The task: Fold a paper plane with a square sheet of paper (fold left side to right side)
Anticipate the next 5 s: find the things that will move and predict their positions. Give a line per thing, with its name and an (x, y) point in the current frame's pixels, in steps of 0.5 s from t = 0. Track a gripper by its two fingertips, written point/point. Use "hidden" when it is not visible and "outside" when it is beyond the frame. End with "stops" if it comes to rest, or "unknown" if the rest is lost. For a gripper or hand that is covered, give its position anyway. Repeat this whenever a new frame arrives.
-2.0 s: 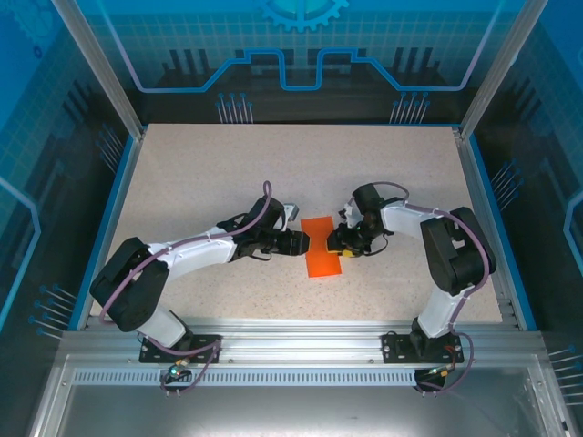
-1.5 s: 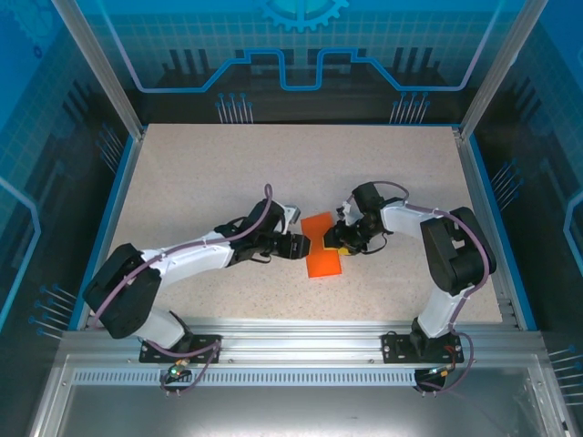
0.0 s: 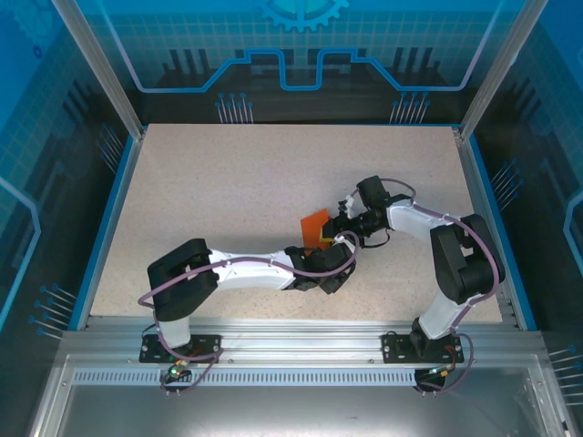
robot's left gripper: (324, 262)/(338, 276) (328, 265)/(334, 270) (329, 267)/(330, 268) (322, 264)/(323, 264) (318, 262)/(319, 263) (309, 255)/(310, 255) (304, 254)/(304, 254) stops
robot's right gripper: (320, 240)/(327, 245) (323, 243)/(330, 248) (323, 242)/(330, 247) (322, 240)/(330, 246) (326, 225)/(339, 233) (339, 253)/(343, 255) (337, 269)/(340, 270) stops

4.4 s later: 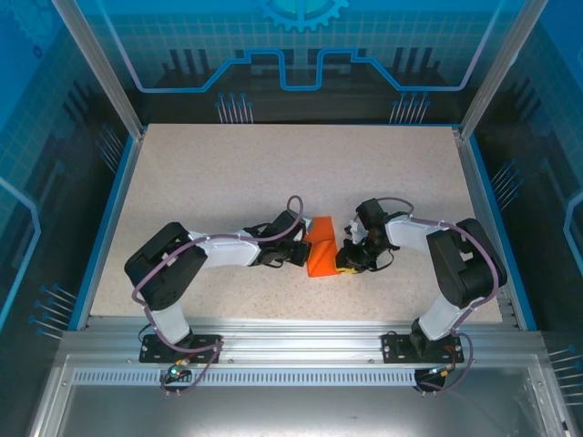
robot's left gripper: (305, 252)/(306, 253) (304, 253)/(305, 254) (304, 253)/(305, 254) (304, 253)/(305, 254) (304, 253)/(305, 253) (305, 253)/(305, 253) (302, 251)/(307, 253) (307, 250)/(316, 253) (318, 267)/(326, 271) (314, 273)/(321, 276) (312, 275)/(316, 277)
robot's right gripper: (337, 269)/(341, 270) (337, 269)/(340, 270) (331, 253)/(334, 254) (315, 241)/(318, 242) (315, 247)/(318, 248) stops

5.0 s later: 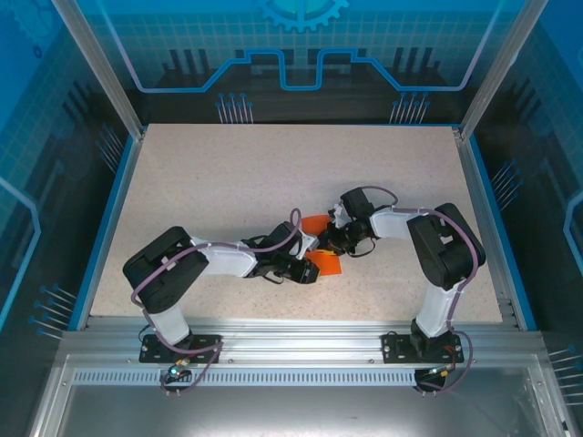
robot's left gripper: (312, 275)/(317, 277) (312, 276)/(314, 277) (312, 276)/(313, 277) (312, 276)/(313, 276) (312, 276)/(313, 276) (313, 276)/(313, 276) (313, 275)/(314, 276) (312, 274)/(315, 275) (328, 262)/(329, 263) (321, 268)/(322, 269) (307, 280)/(308, 281)
robot's right gripper: (316, 249)/(320, 251) (330, 241)/(332, 242) (320, 261)/(321, 261) (314, 264)/(316, 264) (316, 266)/(317, 266) (324, 261)/(325, 261) (336, 250)/(337, 250) stops

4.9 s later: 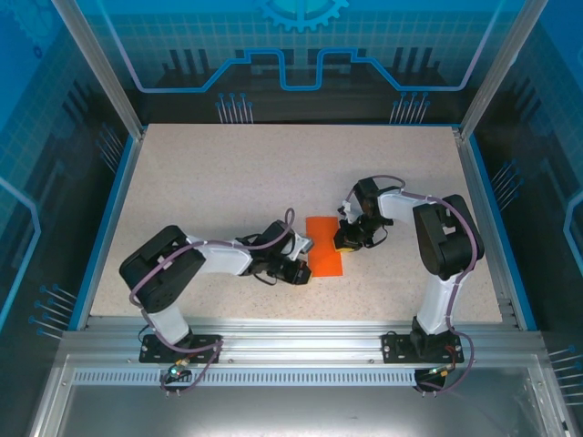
orange paper: (323, 247) (325, 245) (325, 245) (325, 244) (325, 244) (326, 224) (321, 187) (309, 181) (306, 188) (294, 212) (292, 226)
robot's left gripper: (308, 280)/(309, 280) (296, 265)/(305, 267) (311, 245)/(322, 247) (314, 246)/(315, 246) (312, 244)/(314, 244) (286, 231)/(303, 232) (274, 208)/(292, 209) (299, 207)/(304, 209) (298, 211)/(299, 211) (285, 231)/(286, 231) (300, 240)/(310, 246)
robot's right gripper: (336, 250)/(338, 250) (341, 229)/(354, 231) (343, 239)/(356, 244) (337, 239)/(349, 244) (324, 243)/(332, 248) (326, 234)/(326, 234) (330, 182)/(330, 182) (313, 191)/(313, 191) (330, 185)/(339, 184) (387, 218)/(403, 224) (385, 222)/(401, 229)

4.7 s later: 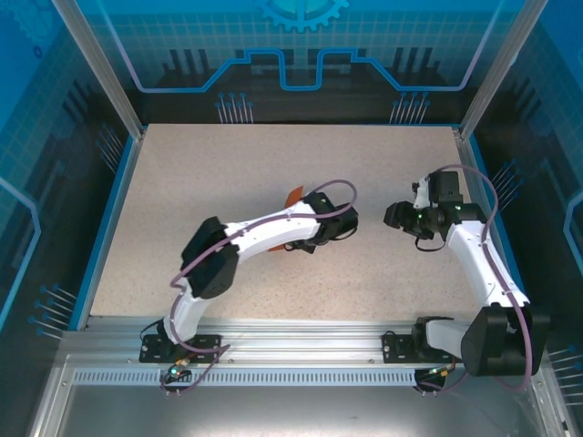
orange paper: (288, 223) (295, 228) (302, 232) (306, 235) (307, 234) (308, 233) (308, 233) (308, 234) (310, 236) (312, 238) (313, 239)
robot's left gripper: (284, 236)/(285, 236) (305, 238)/(320, 247) (265, 222)/(291, 219) (268, 234)/(290, 226) (277, 242)/(297, 233) (287, 237)/(302, 230) (292, 236)/(298, 233) (290, 237)/(297, 233) (292, 238)/(294, 237) (296, 241)/(296, 241) (297, 244)/(297, 244)
robot's right gripper: (388, 219)/(403, 225) (383, 222)/(398, 229) (334, 221)/(349, 225) (309, 208)/(324, 212) (312, 214)/(326, 217) (312, 214)/(326, 217) (312, 214)/(326, 217) (312, 214)/(326, 217) (311, 214)/(326, 216) (318, 229)/(337, 221) (304, 283)/(317, 257)

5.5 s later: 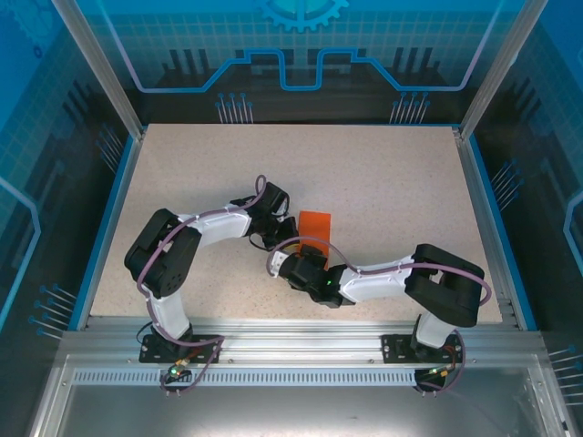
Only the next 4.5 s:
robot's left gripper: (297, 244)/(297, 244) (297, 244)/(297, 244) (282, 233)/(293, 228) (312, 222)/(317, 220) (315, 231)/(319, 229) stops
robot's right gripper: (297, 267)/(304, 250) (300, 257)/(300, 257) (305, 268)/(305, 268) (306, 269)/(306, 269) (308, 269)/(308, 269) (314, 260)/(314, 260) (323, 255)/(323, 255) (326, 249)/(326, 249) (330, 248)/(330, 248) (332, 247)/(332, 247)

